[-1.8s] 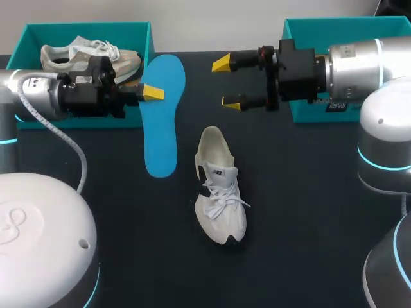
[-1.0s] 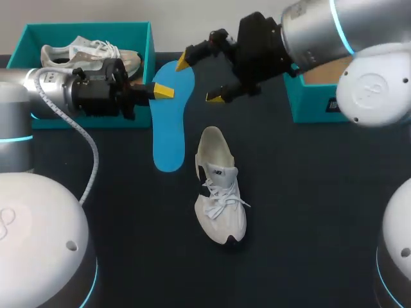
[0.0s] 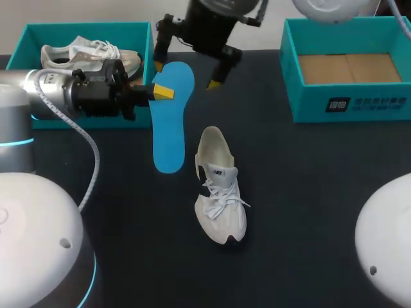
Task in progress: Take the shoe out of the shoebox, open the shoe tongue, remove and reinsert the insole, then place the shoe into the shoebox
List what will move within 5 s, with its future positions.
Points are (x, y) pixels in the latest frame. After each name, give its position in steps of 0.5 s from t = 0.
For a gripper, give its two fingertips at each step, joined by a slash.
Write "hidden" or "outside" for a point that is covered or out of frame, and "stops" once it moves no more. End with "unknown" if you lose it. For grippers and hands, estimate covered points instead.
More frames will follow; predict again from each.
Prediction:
black and blue insole: (171, 115) (171, 115) (171, 115) (171, 115) (171, 115) (171, 115) (171, 115) (171, 115) (171, 115) (171, 112) (168, 94)
robot's left gripper: (173, 100)/(173, 98) (173, 99)/(173, 98) (173, 99)/(173, 98) (173, 99)/(173, 98) (173, 99)/(173, 98) (173, 99)/(173, 98) (173, 99)/(173, 98) (173, 99)/(173, 98) (173, 99)/(173, 98) (173, 100)/(173, 98) (169, 88)/(169, 88)
robot's right gripper: (162, 75)/(204, 89) (151, 79)/(195, 85) (147, 75)/(191, 77) (147, 72)/(191, 76) (168, 83)/(210, 96) (178, 85)/(215, 103) (189, 82)/(220, 105) (195, 90)/(219, 114) (206, 88)/(220, 114) (214, 86)/(223, 112) (214, 86)/(223, 111)

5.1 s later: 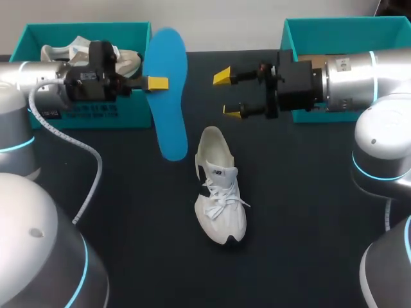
black and blue insole: (168, 90) (167, 75) (164, 76) (162, 77) (160, 87) (163, 88) (179, 88) (192, 90) (195, 92) (196, 94) (207, 89)
robot's left gripper: (168, 87)/(168, 86) (169, 81)/(169, 82) (165, 83)/(165, 85) (165, 85)/(165, 88) (162, 91)/(162, 94) (166, 93)/(166, 95) (180, 94)/(180, 95) (195, 94)/(195, 95) (197, 96)/(198, 97) (194, 85)/(194, 98) (169, 75)/(170, 110)
robot's right gripper: (214, 86)/(223, 111) (214, 85)/(223, 111) (214, 86)/(223, 111) (214, 85)/(223, 111) (214, 85)/(223, 111) (211, 87)/(221, 113) (198, 92)/(207, 118) (190, 103)/(195, 116) (189, 108)/(190, 110) (190, 108)/(191, 109) (202, 108)/(202, 109)

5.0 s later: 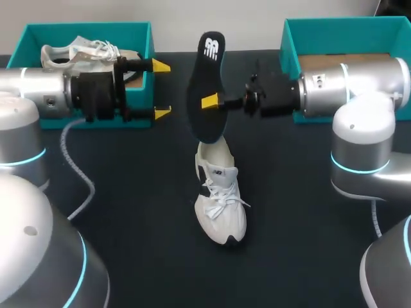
black and blue insole: (207, 89) (207, 77) (207, 71) (208, 70) (212, 79) (209, 93) (209, 94) (210, 101) (211, 110) (211, 117) (211, 124)
robot's left gripper: (169, 75)/(170, 110) (164, 91)/(161, 128) (165, 90)/(161, 127) (167, 96)/(162, 133) (170, 122)/(165, 155) (178, 135)/(177, 166) (186, 141)/(184, 172) (197, 138)/(195, 169) (200, 140)/(198, 170) (199, 141)/(196, 172) (196, 141)/(192, 171)
robot's right gripper: (202, 108)/(202, 109) (203, 103)/(203, 103) (203, 99)/(203, 99) (203, 100)/(203, 100) (210, 110)/(210, 109) (207, 124)/(207, 124) (206, 123)/(206, 122) (207, 128)/(207, 127) (209, 138)/(208, 138) (208, 145)/(208, 144) (208, 152)/(208, 152)

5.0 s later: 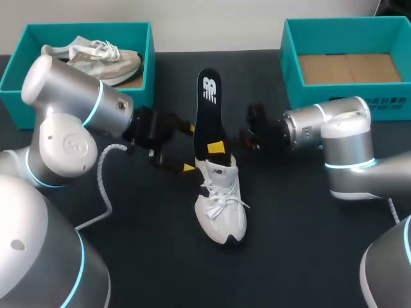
black and blue insole: (211, 124) (211, 128) (210, 131) (209, 134) (211, 131) (213, 130) (214, 138) (215, 143) (215, 147) (217, 154) (218, 157)
robot's right gripper: (208, 152)/(208, 152) (207, 158)/(206, 157) (207, 153)/(207, 153) (207, 162)/(207, 162) (207, 161)/(208, 160) (205, 152)/(205, 150) (208, 157)/(208, 157) (208, 166)/(208, 165) (208, 152)/(209, 152) (209, 169)/(210, 168) (210, 153)/(210, 151)

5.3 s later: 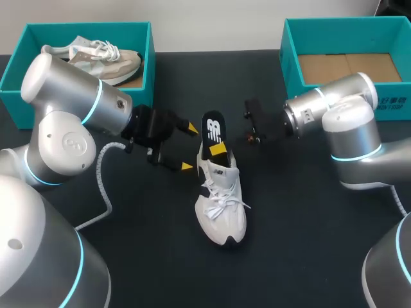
black and blue insole: (217, 159) (218, 164) (220, 169) (220, 180) (220, 182) stops
robot's left gripper: (195, 139)/(190, 169) (195, 139)/(190, 169) (195, 139)/(190, 169) (195, 139)/(190, 169) (195, 139)/(190, 169) (195, 139)/(190, 169) (195, 139)/(190, 169) (195, 138)/(190, 168) (185, 125)/(176, 156) (158, 104)/(146, 136) (148, 97)/(135, 128)
robot's right gripper: (211, 155)/(211, 155) (210, 166)/(211, 166) (212, 152)/(212, 152) (211, 165)/(211, 165) (208, 162)/(209, 162) (204, 150)/(204, 149) (206, 123)/(206, 121) (218, 123)/(219, 123) (222, 126)/(222, 126) (224, 129)/(224, 129) (219, 139)/(219, 139)

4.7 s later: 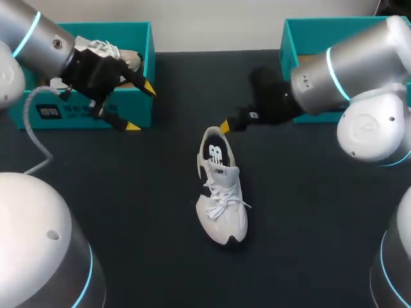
robot's right gripper: (222, 134)/(222, 134) (218, 141)/(218, 141) (217, 143)/(217, 143) (219, 147)/(219, 147) (218, 161)/(218, 161) (216, 169)/(216, 169) (216, 156)/(216, 156) (213, 162)/(213, 162) (215, 156)/(215, 156) (213, 159)/(213, 159) (219, 163)/(219, 163)

